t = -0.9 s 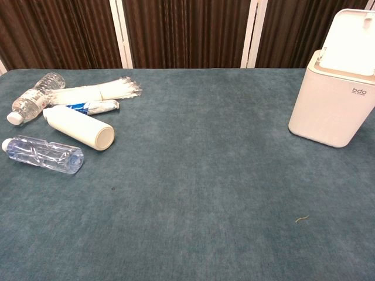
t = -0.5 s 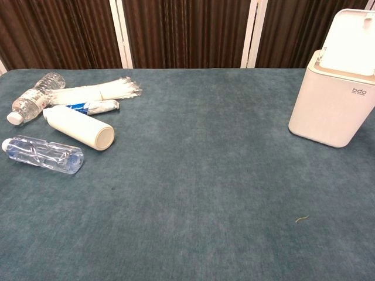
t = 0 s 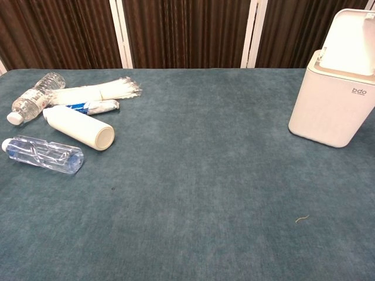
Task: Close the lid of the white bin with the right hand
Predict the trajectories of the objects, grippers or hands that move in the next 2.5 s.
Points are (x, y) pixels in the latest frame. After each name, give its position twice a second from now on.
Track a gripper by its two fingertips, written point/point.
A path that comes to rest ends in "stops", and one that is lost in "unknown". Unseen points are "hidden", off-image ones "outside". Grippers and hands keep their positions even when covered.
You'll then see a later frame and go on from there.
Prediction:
white bin lid: (353, 42) (353, 42) (353, 41) (348, 59) (350, 64) (348, 65)
black robot gripper: outside (371, 9)/(374, 9) (368, 13)/(372, 14) (354, 57)/(357, 56) (360, 27)/(363, 28) outside

